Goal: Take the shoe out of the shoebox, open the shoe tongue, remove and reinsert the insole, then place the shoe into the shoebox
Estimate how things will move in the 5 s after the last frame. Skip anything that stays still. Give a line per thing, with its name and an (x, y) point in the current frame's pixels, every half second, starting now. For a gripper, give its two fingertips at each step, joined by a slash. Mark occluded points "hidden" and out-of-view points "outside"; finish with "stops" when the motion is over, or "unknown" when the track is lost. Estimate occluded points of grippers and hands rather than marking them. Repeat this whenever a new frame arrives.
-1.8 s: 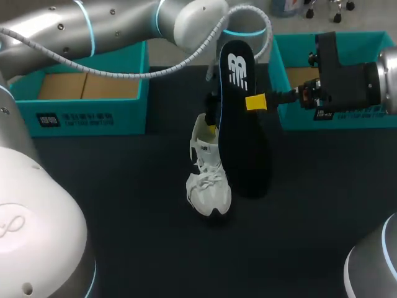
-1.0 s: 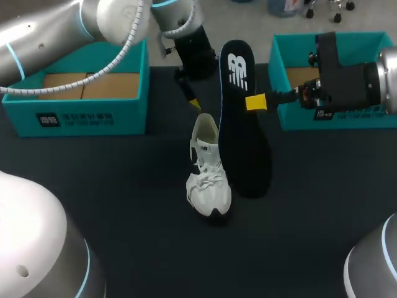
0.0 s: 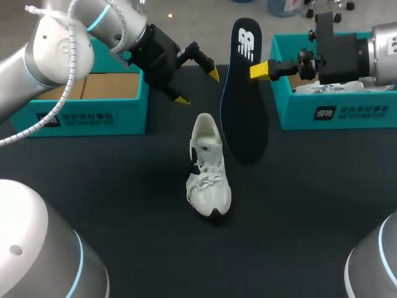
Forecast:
black and blue insole: (245, 96) (248, 84) (247, 72) (233, 61) (217, 52) (214, 52) (211, 56) (207, 56) (205, 56) (204, 56) (201, 56)
robot's left gripper: (216, 80)/(191, 100) (215, 67)/(194, 91) (204, 52)/(190, 78) (201, 53)/(195, 79) (208, 52)/(206, 72) (210, 62)/(210, 64) (207, 62)/(207, 64) (201, 63)/(201, 65) (200, 61)/(200, 63) (200, 62)/(200, 64) (196, 54)/(196, 56)
robot's right gripper: (251, 74)/(251, 74) (252, 70)/(252, 70) (256, 50)/(256, 50) (238, 39)/(238, 39) (220, 32)/(220, 32) (217, 32)/(218, 32) (226, 32)/(230, 50) (253, 48)/(256, 74) (256, 49)/(258, 76) (267, 54)/(268, 81) (267, 54)/(268, 81)

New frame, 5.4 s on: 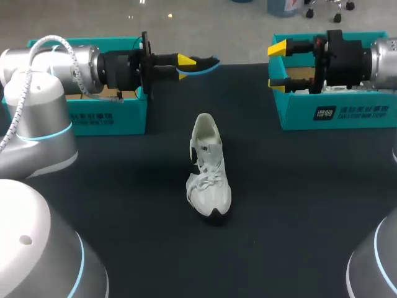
black and blue insole: (198, 65) (198, 67) (198, 69) (197, 71) (201, 83) (203, 92) stops
robot's left gripper: (195, 65)/(195, 68) (193, 65)/(193, 67) (192, 65)/(191, 66) (190, 62)/(190, 62) (192, 67)/(191, 67) (198, 74)/(197, 72) stops
robot's right gripper: (267, 54)/(268, 81) (267, 54)/(268, 81) (267, 54)/(268, 81) (267, 54)/(268, 81) (267, 54)/(268, 81) (246, 51)/(257, 74) (231, 35)/(255, 56) (210, 34)/(246, 45) (200, 45)/(241, 42) (189, 47)/(230, 38) (186, 48)/(227, 39)

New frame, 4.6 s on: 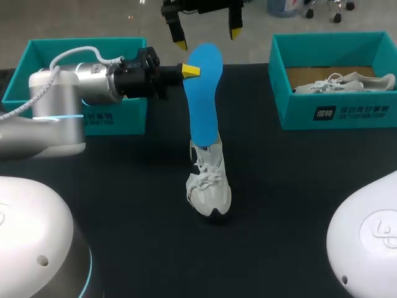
black and blue insole: (203, 94) (203, 94) (203, 94) (204, 95) (203, 95) (200, 94) (200, 93) (200, 93) (199, 91) (196, 86) (194, 70)
robot's left gripper: (200, 75)/(199, 73) (199, 75)/(198, 73) (199, 75)/(198, 73) (200, 75)/(199, 74) (199, 76)/(198, 74) (196, 75)/(195, 73) (196, 74)/(195, 72) (196, 74)/(195, 72) (195, 74)/(194, 72) (194, 74)/(194, 73) (190, 56)/(189, 56)
robot's right gripper: (187, 48)/(229, 38) (186, 48)/(227, 39) (185, 56)/(227, 48) (184, 65)/(225, 59) (182, 56)/(222, 57) (205, 54)/(240, 64) (231, 51)/(257, 66) (248, 49)/(259, 74) (255, 51)/(252, 78) stops

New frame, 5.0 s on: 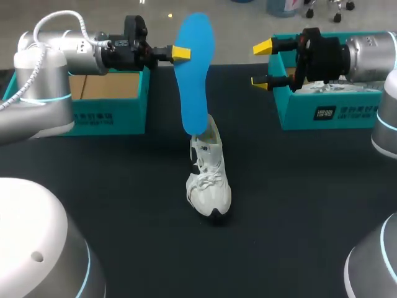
black and blue insole: (194, 70) (192, 63) (191, 55) (190, 52) (190, 52) (188, 52) (190, 52) (200, 53) (211, 53) (220, 52) (223, 52)
robot's left gripper: (190, 56)/(189, 56) (189, 54)/(189, 54) (187, 50)/(187, 51) (186, 50)/(186, 52) (184, 53)/(184, 55) (184, 53)/(184, 55) (185, 55)/(185, 58) (194, 58)/(194, 60) (211, 55)/(211, 57) (216, 57)/(216, 59) (219, 56)/(219, 58)
robot's right gripper: (253, 53)/(252, 79) (253, 53)/(252, 79) (253, 52)/(252, 79) (253, 53)/(251, 79) (253, 52)/(251, 79) (253, 52)/(252, 79) (253, 53)/(251, 79) (246, 46)/(245, 73) (231, 44)/(231, 65) (227, 47)/(228, 60) (226, 54)/(226, 56)

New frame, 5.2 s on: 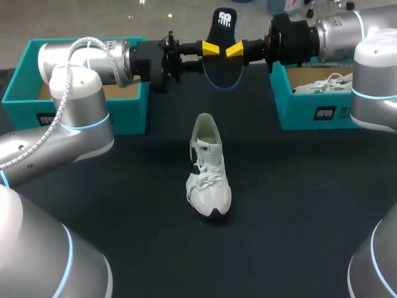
black and blue insole: (223, 52) (234, 52) (242, 57) (243, 58) (233, 49) (233, 48) (216, 52) (208, 60) (204, 62) (201, 66) (198, 70)
robot's left gripper: (218, 52)/(219, 61) (198, 49)/(197, 75) (163, 71)/(157, 93) (135, 74)/(124, 94) stops
robot's right gripper: (226, 54)/(226, 56) (238, 56)/(238, 57) (245, 60)/(245, 62) (245, 62)/(245, 64) (236, 57)/(236, 57) (236, 58)/(236, 58) (220, 65)/(220, 65) (212, 71)/(212, 71) (211, 76)/(211, 76) (207, 89)/(207, 88) (204, 94)/(205, 93)

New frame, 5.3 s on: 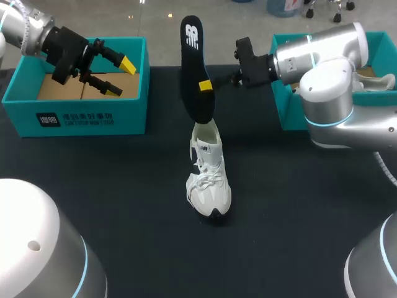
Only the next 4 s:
black and blue insole: (196, 72) (186, 87) (189, 86) (190, 89) (191, 90) (193, 91) (195, 92) (199, 90) (199, 88)
robot's right gripper: (199, 87)/(199, 87) (189, 101)/(190, 100) (192, 101)/(192, 101) (193, 102)/(193, 101) (194, 104)/(195, 104) (199, 101)/(199, 101) (198, 107)/(199, 106) (204, 102)/(204, 102) (202, 101)/(203, 101)

